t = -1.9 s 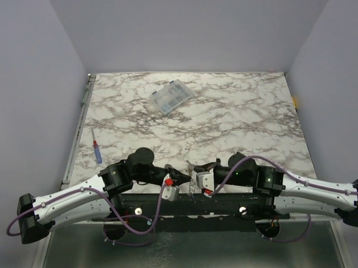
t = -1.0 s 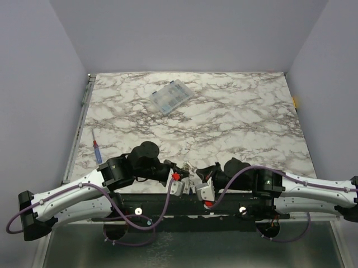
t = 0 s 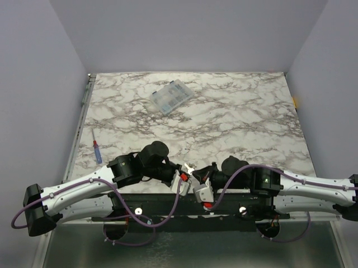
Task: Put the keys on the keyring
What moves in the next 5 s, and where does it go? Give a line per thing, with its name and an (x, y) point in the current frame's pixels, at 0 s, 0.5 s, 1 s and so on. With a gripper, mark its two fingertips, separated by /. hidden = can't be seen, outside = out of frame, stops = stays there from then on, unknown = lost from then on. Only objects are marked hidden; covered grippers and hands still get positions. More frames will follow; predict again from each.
metal keyring holder with keys: (189, 176) (189, 176) (189, 176) (189, 177) (189, 177) (189, 177) (189, 175) (189, 174) (189, 173) (188, 166) (187, 163)
robot's left gripper: (190, 177)/(190, 177) (190, 175)/(190, 175) (190, 175)/(190, 175) (191, 174)/(191, 174) (191, 174)/(191, 174) (191, 172)/(191, 172) (190, 171)/(190, 171) (190, 170)/(190, 170) (189, 170)/(189, 170) (188, 161)/(188, 161) (185, 157)/(185, 157)
robot's right gripper: (192, 173)/(192, 173) (191, 173)/(191, 173) (191, 174)/(191, 174) (193, 175)/(193, 175) (193, 175)/(193, 175) (193, 174)/(193, 173) (194, 176)/(192, 172) (194, 173)/(194, 166) (197, 164)/(201, 154) (201, 137)/(210, 127) (195, 150)/(197, 141)

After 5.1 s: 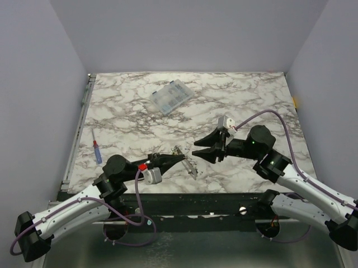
robot's left gripper: (185, 156)/(185, 157) (185, 157)/(185, 157) (184, 157)/(184, 157) (184, 157)/(184, 157) (185, 156)/(185, 156) (184, 154)/(185, 155) (183, 152)/(185, 157) (182, 149)/(184, 157) (186, 150)/(186, 158) (186, 151)/(186, 161) (187, 150)/(186, 165)
robot's right gripper: (192, 152)/(194, 143) (190, 158)/(190, 150) (187, 158)/(187, 152) (186, 160)/(185, 156) (185, 158)/(185, 156) (185, 155)/(185, 155) (187, 155)/(187, 155) (188, 152)/(188, 152) (185, 155)/(185, 155) (185, 157)/(185, 157) (184, 158)/(184, 158)

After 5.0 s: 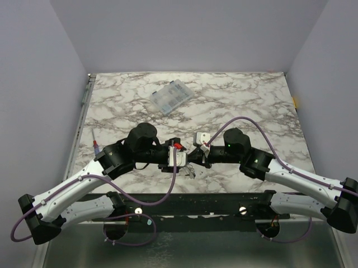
metal keyring holder with keys: (186, 163) (186, 164) (186, 164) (187, 164) (186, 162) (186, 162) (185, 161) (181, 159) (178, 157) (177, 155) (178, 158)
robot's left gripper: (187, 150)/(186, 165) (185, 150)/(185, 161) (184, 155)/(184, 159) (185, 158)/(185, 158) (187, 158)/(187, 158) (187, 158)/(187, 158) (184, 156)/(184, 156) (184, 156)/(184, 156) (183, 155)/(183, 155) (181, 153)/(181, 153) (180, 152)/(180, 152)
robot's right gripper: (184, 158)/(184, 158) (184, 159)/(184, 159) (184, 159)/(184, 159) (185, 159)/(185, 159) (187, 158)/(187, 157) (187, 158)/(188, 153) (185, 156)/(187, 149) (184, 154)/(184, 152) (183, 154)/(184, 151) (182, 151)/(182, 150) (180, 155)/(182, 146)

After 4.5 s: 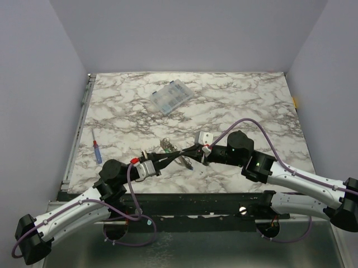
metal keyring holder with keys: (177, 155) (178, 158) (180, 161) (182, 164) stops
robot's right gripper: (182, 151)/(182, 150) (180, 155)/(182, 146) (186, 156)/(189, 144) (186, 151)/(188, 142) (185, 158)/(185, 152) (187, 159)/(188, 151) (184, 161)/(184, 154) (184, 157)/(184, 157) (185, 156)/(185, 156) (184, 159)/(185, 151) (191, 154)/(193, 144)

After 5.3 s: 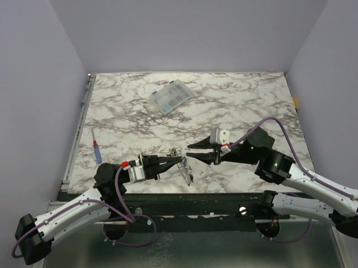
robot's left gripper: (182, 158)/(182, 158) (180, 158)/(180, 158) (179, 158)/(179, 158) (178, 157)/(178, 157) (178, 157)/(178, 157) (177, 157)/(177, 157) (177, 156)/(177, 156) (172, 151)/(175, 159) (166, 146)/(171, 158) (178, 151)/(179, 161) (186, 154)/(186, 163)
robot's right gripper: (186, 154)/(187, 147) (182, 159)/(182, 153) (180, 160)/(180, 155) (179, 161)/(178, 156) (178, 159)/(178, 157) (176, 161)/(176, 156) (176, 158)/(176, 158) (180, 156)/(180, 156) (185, 155)/(185, 155) (189, 158)/(189, 158) (189, 160)/(189, 160)

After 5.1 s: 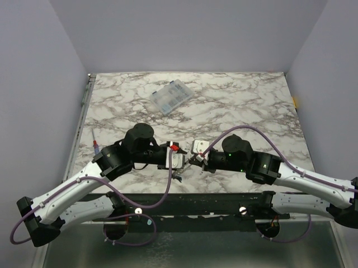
metal keyring holder with keys: (182, 165) (181, 165) (182, 165) (185, 164) (184, 162) (183, 161) stops
robot's left gripper: (187, 154)/(187, 163) (189, 159)/(189, 159) (189, 158)/(189, 158) (188, 158)/(188, 158) (187, 157)/(187, 157) (187, 154)/(187, 154) stops
robot's right gripper: (189, 161)/(189, 160) (190, 161)/(190, 161) (191, 162)/(192, 157) (190, 160)/(191, 157) (189, 162)/(191, 156) (190, 161)/(192, 156) (190, 164)/(193, 155) (188, 158)/(189, 154) (187, 160)/(188, 154) (185, 157)/(186, 152) (185, 155)/(185, 153)

